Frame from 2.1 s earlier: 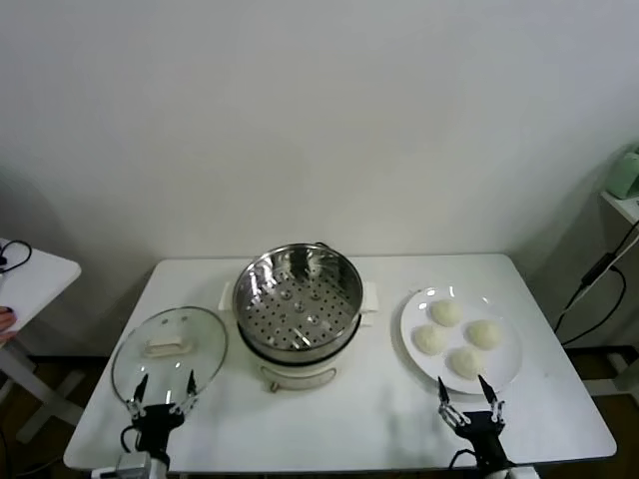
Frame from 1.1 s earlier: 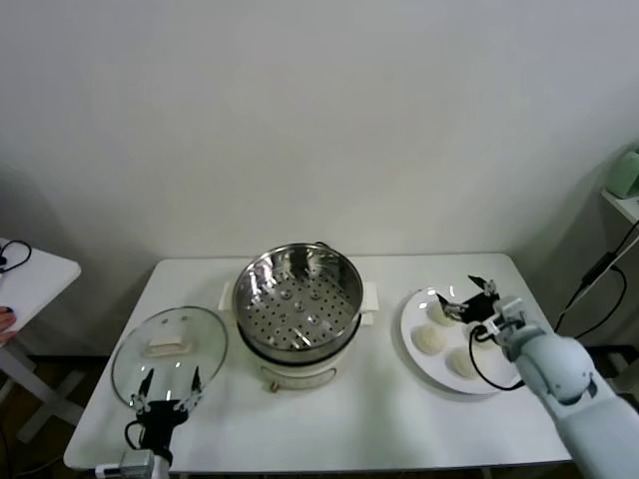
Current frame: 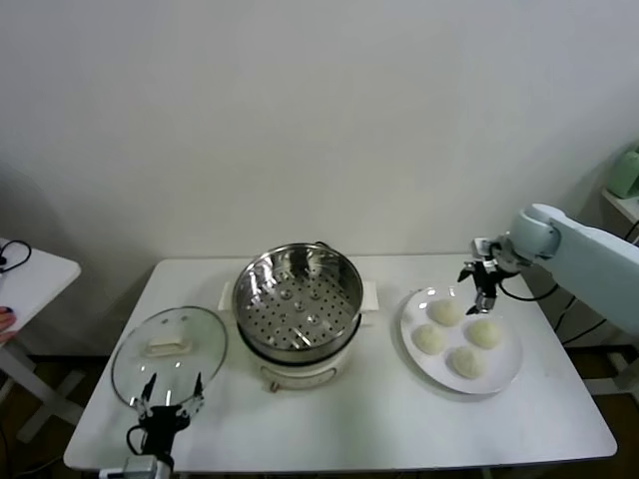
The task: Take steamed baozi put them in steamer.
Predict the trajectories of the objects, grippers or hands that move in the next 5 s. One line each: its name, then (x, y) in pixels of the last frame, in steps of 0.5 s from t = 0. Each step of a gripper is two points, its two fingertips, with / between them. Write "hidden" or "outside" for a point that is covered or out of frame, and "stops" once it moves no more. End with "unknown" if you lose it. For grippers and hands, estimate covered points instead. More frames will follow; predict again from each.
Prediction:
white baozi: (445, 312) (445, 312) (445, 312) (444, 310) (440, 291) (406, 242) (345, 239) (313, 262) (302, 275) stops
robot's right gripper: (460, 286)/(469, 319) (452, 298)/(461, 329) (446, 298)/(454, 328) (446, 302)/(451, 324) (439, 269)/(447, 291) (382, 220)/(399, 241) (319, 237)/(345, 249) (297, 262)/(323, 269) (290, 271)/(315, 277) (286, 270)/(314, 278) (285, 256)/(319, 270)

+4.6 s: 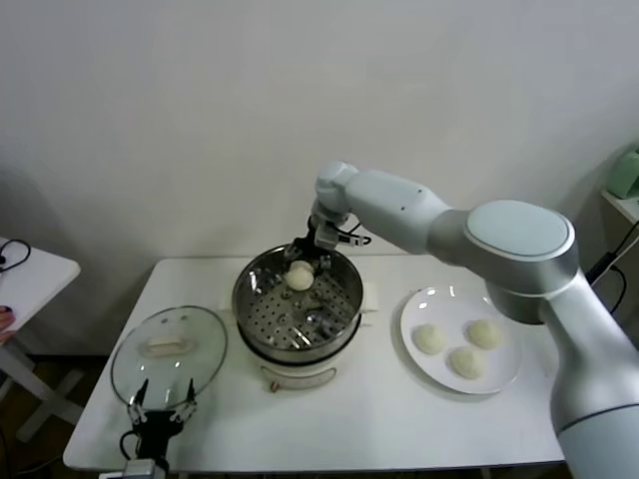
white baozi: (429, 339) (429, 339) (429, 339) (429, 339) (429, 339) (429, 339) (428, 339) (430, 329) (432, 315) (388, 295) (333, 273)
robot's right gripper: (285, 269)/(315, 277) (287, 253)/(321, 268) (354, 230)/(381, 259) (437, 266)/(447, 302) (451, 311)/(459, 346) (435, 321)/(443, 354) (427, 323)/(435, 356) (426, 326)/(432, 350) (429, 302)/(437, 327) (401, 251)/(409, 277) (321, 241)/(328, 268)

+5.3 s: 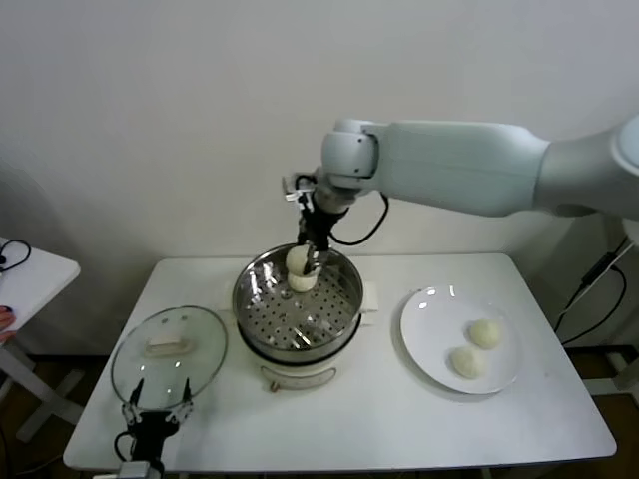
white baozi: (301, 260) (279, 284) (269, 298) (269, 302) stops
robot's right gripper: (291, 254)/(297, 281) (269, 277)/(275, 303) (266, 289)/(273, 315) (269, 280)/(278, 313) (330, 260)/(342, 295) (425, 293)/(439, 330) (463, 325)/(479, 362) (466, 338)/(481, 373) (466, 342)/(479, 377) (465, 345)/(479, 380) (467, 346)/(477, 373)

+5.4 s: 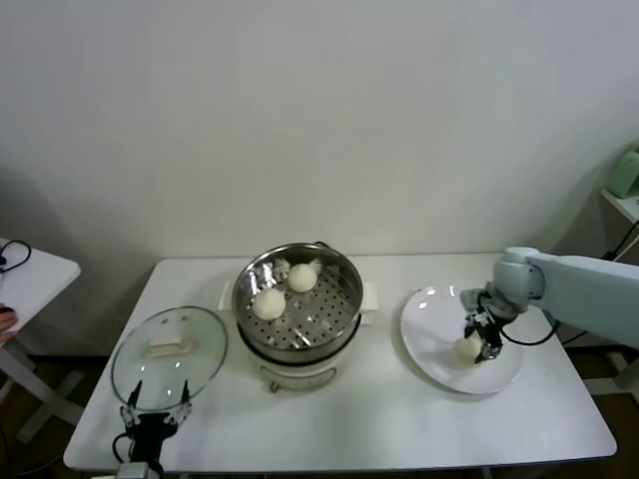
white baozi: (468, 351) (458, 305) (408, 259) (366, 287) (324, 314) (298, 331) stops
robot's right gripper: (466, 338)/(478, 363) (451, 288)/(468, 313) (393, 247)/(419, 267) (324, 276)/(354, 286) (289, 310)/(318, 317) (283, 329)/(311, 335) (276, 322)/(316, 331) (329, 283)/(367, 302) (451, 282)/(476, 316) (488, 303)/(506, 337) (486, 311)/(502, 344)

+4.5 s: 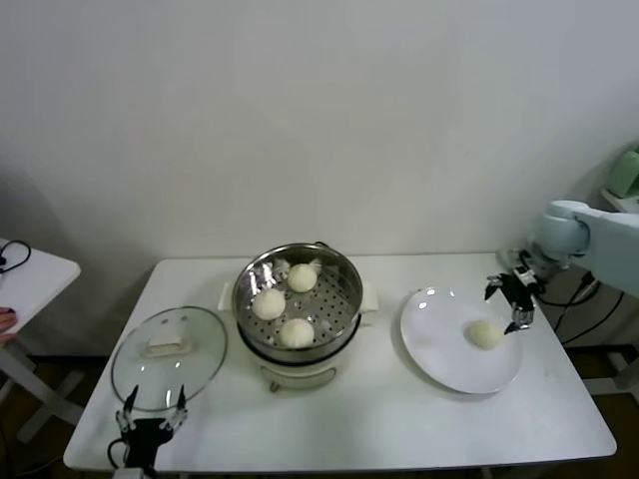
white baozi: (484, 333) (484, 333) (483, 333) (482, 333) (486, 321) (459, 279) (399, 255) (350, 266) (334, 285) (330, 297) (331, 299)
robot's right gripper: (488, 303)/(506, 337) (486, 311)/(502, 344) (481, 316)/(494, 348) (481, 321)/(494, 350) (485, 315)/(495, 338) (457, 268)/(466, 293) (395, 241)/(403, 268) (346, 255)/(353, 282) (329, 275)/(336, 300) (328, 286)/(337, 310) (328, 279)/(339, 313)

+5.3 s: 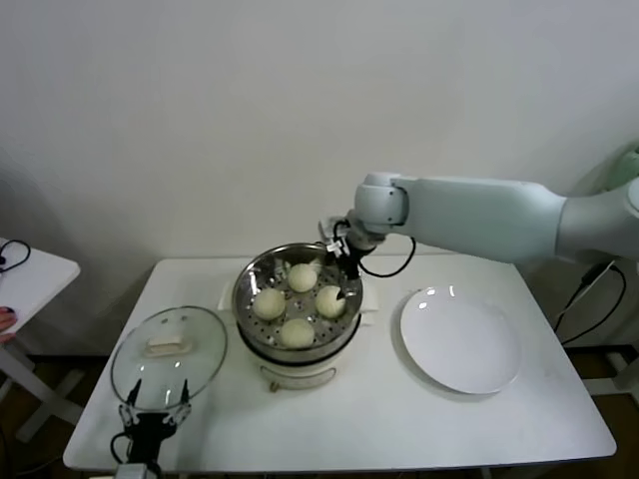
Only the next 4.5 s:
robot's left gripper: (141, 380)/(185, 380) (140, 375)/(185, 374) (147, 372)/(191, 372) (153, 373)/(197, 373) (147, 368)/(192, 369) (130, 354)/(175, 361) (129, 342)/(162, 358) (141, 332)/(162, 351) (145, 328)/(160, 348) (147, 323)/(161, 344)
robot's right gripper: (328, 265)/(338, 301) (332, 235)/(334, 274) (354, 206)/(339, 244) (395, 222)/(365, 251) (430, 281)/(394, 298) (446, 326)/(408, 336) (448, 349)/(410, 354) (450, 354)/(411, 359) (456, 351)/(417, 354) (462, 350)/(422, 352)

